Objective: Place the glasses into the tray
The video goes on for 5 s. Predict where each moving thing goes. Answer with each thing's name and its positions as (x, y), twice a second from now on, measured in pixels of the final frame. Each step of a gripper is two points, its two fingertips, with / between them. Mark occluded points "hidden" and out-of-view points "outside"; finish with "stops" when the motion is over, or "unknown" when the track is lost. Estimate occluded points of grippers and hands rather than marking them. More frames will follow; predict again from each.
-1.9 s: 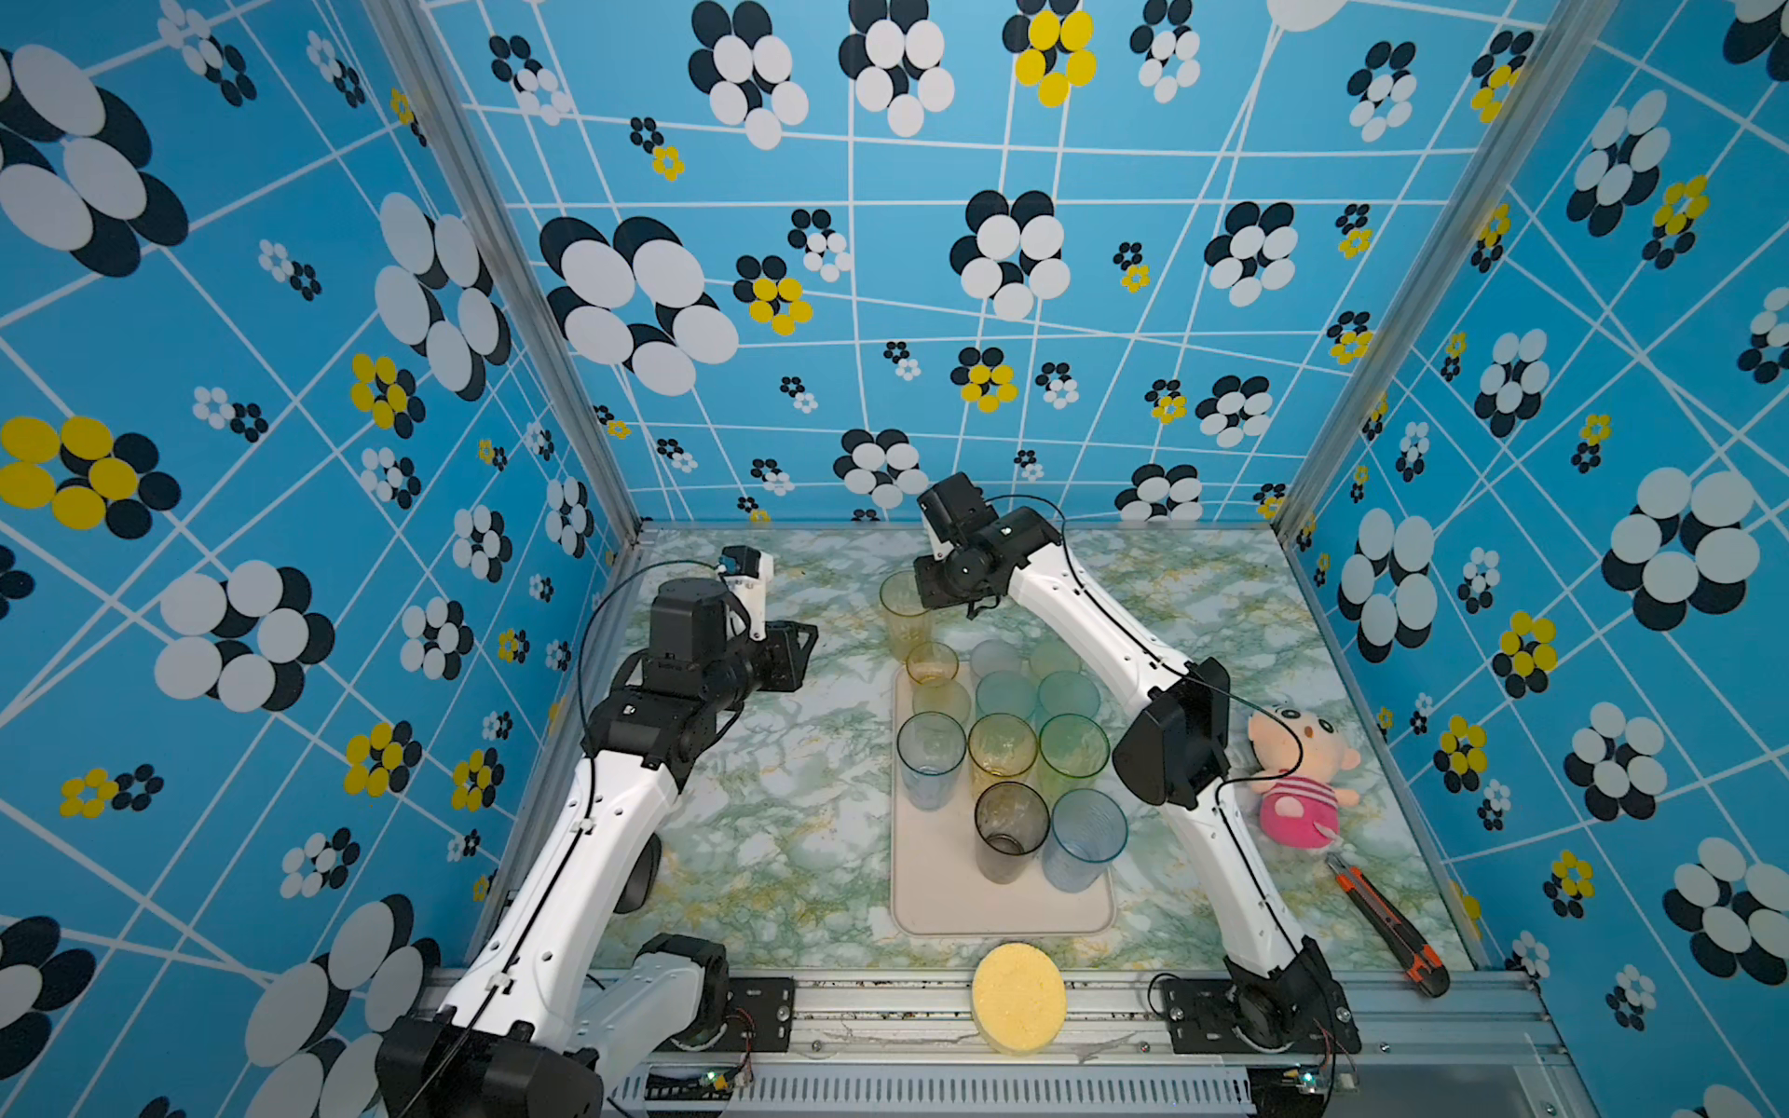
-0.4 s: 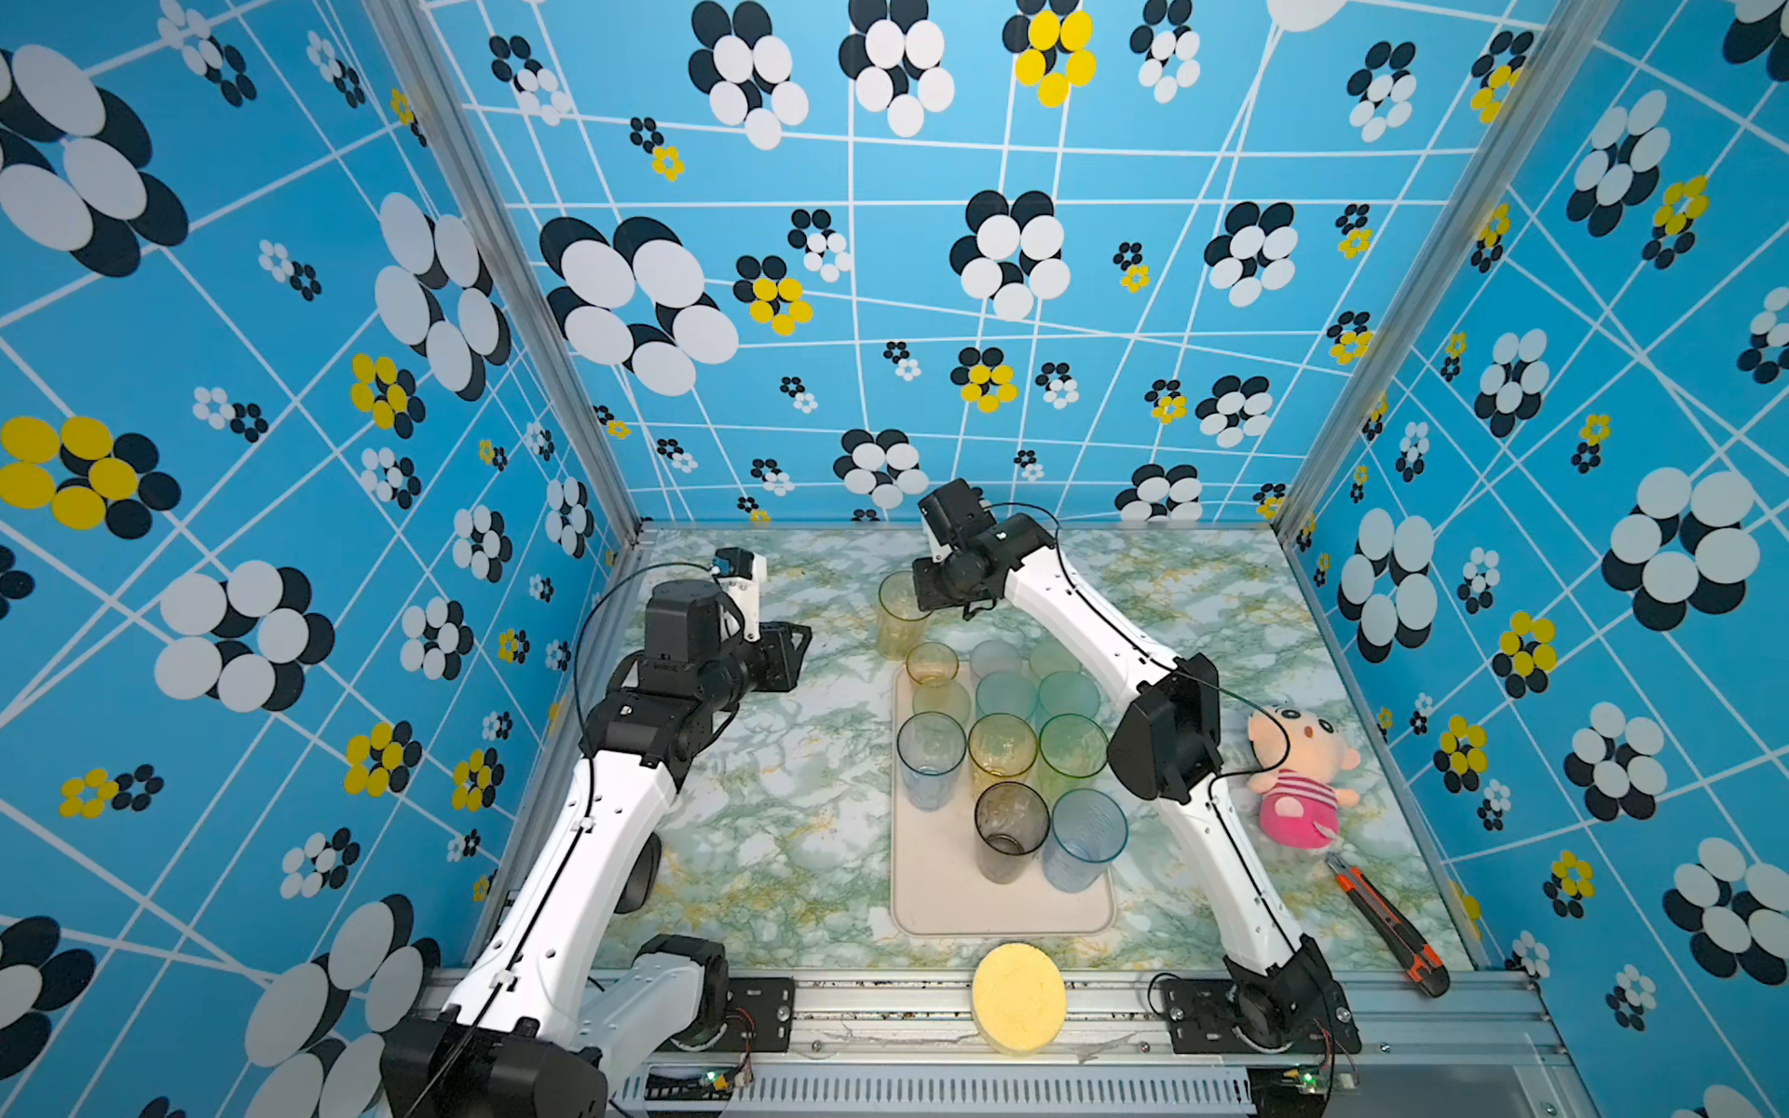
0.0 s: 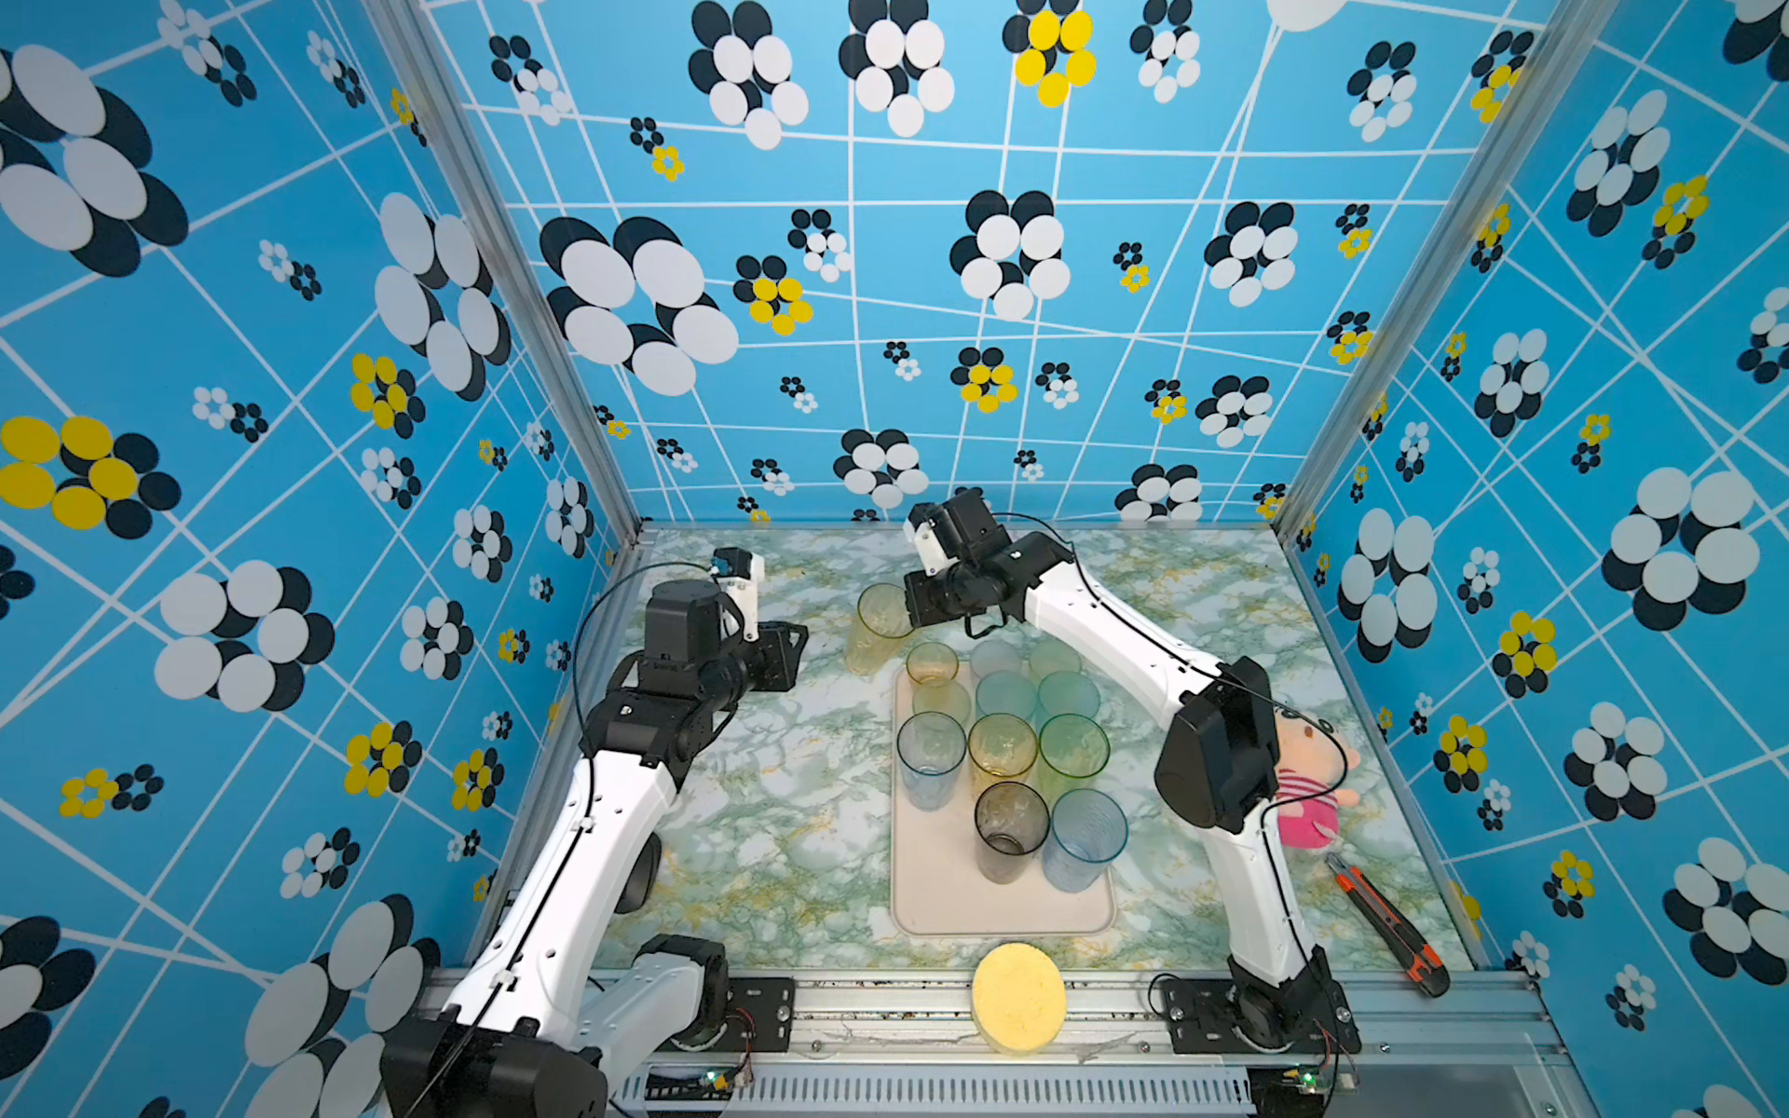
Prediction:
tall yellow glass: (878, 626) (878, 700) (894, 778) (911, 820) (916, 828) stops
robot's right gripper: (908, 604)/(910, 603) (892, 630)/(894, 629) (912, 748)/(913, 747) (936, 790)/(937, 788) (938, 794)/(939, 793) (937, 798)/(938, 797) (938, 804)/(939, 803) (943, 800)/(944, 798) (945, 797)/(947, 793) stops

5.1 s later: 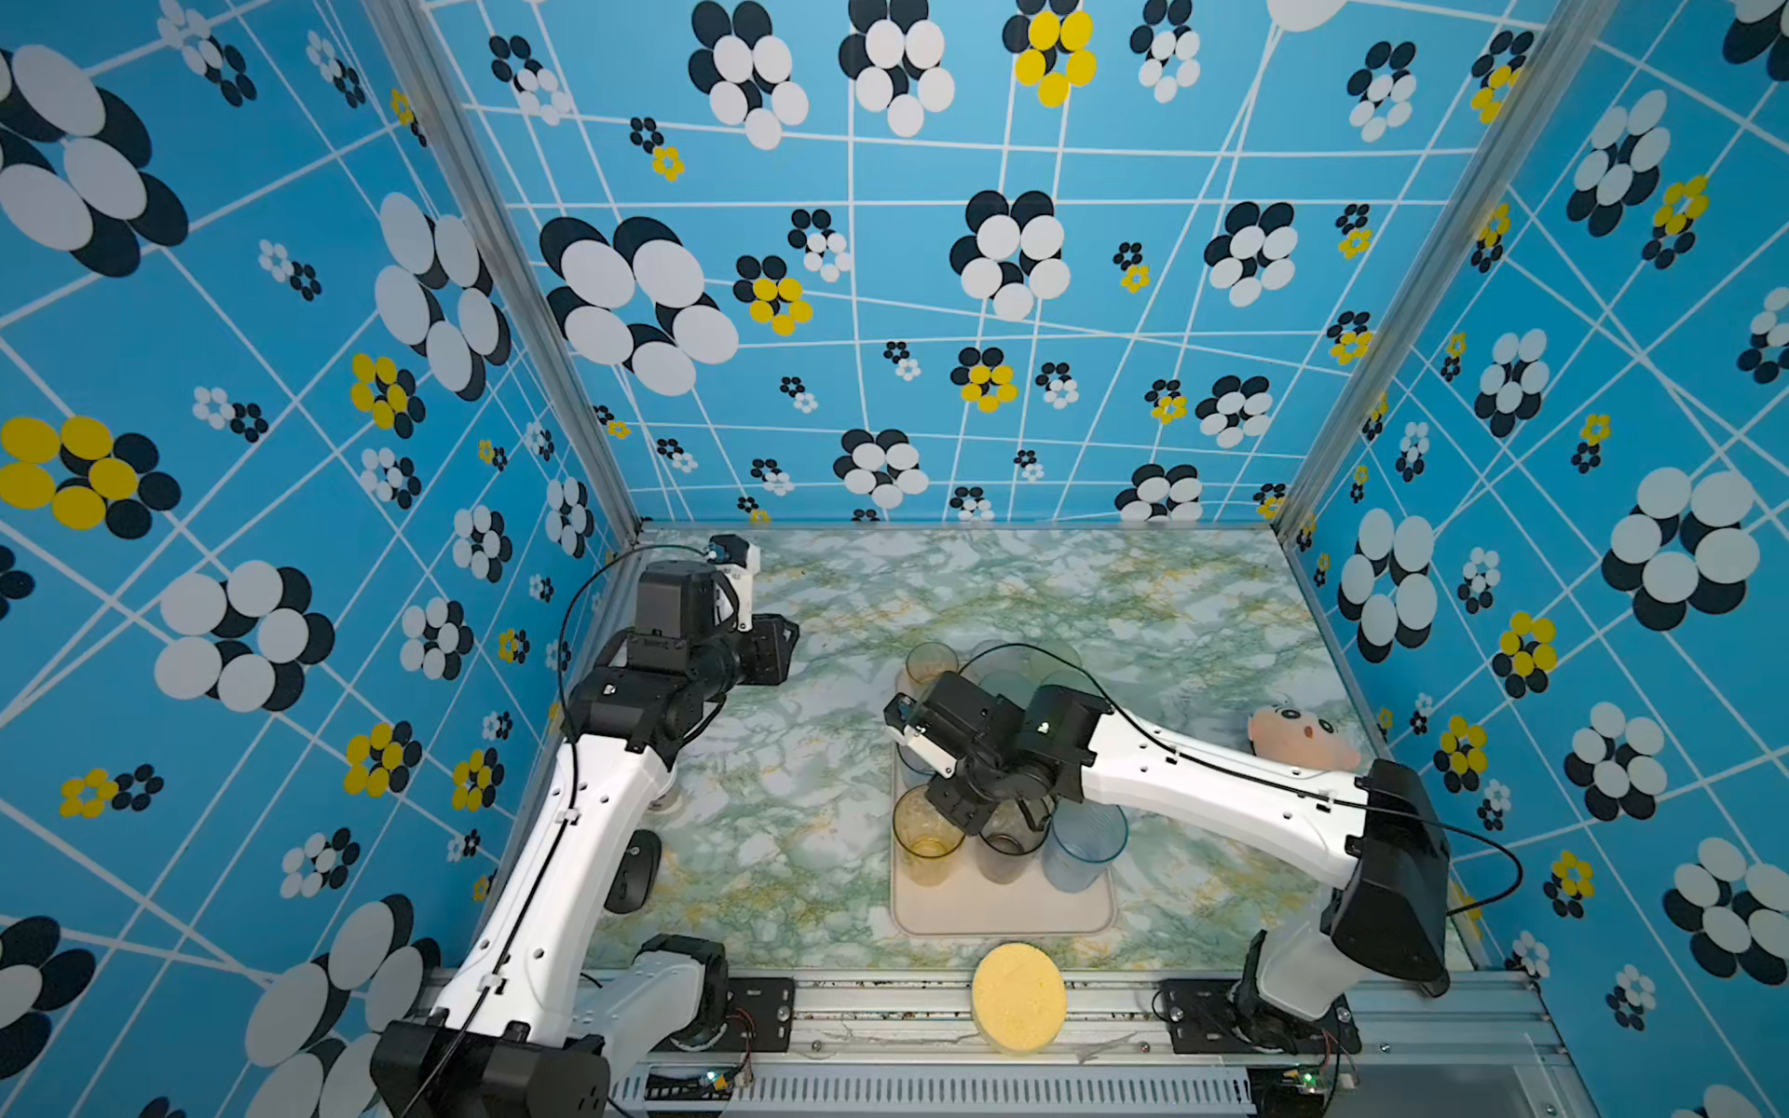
robot's left gripper: (772, 631)/(797, 631) (773, 638)/(800, 638) (735, 632)/(805, 629) (700, 648)/(773, 643) (718, 681)/(785, 682) stops
robot's right gripper: (942, 798)/(953, 783) (1002, 728)/(1025, 711) (1162, 663)/(1209, 667) (1195, 690)/(1239, 707) (1205, 676)/(1250, 693) (1221, 669)/(1267, 687) (1220, 676)/(1266, 693) (1198, 674)/(1250, 687) (1176, 663)/(1243, 674) stops

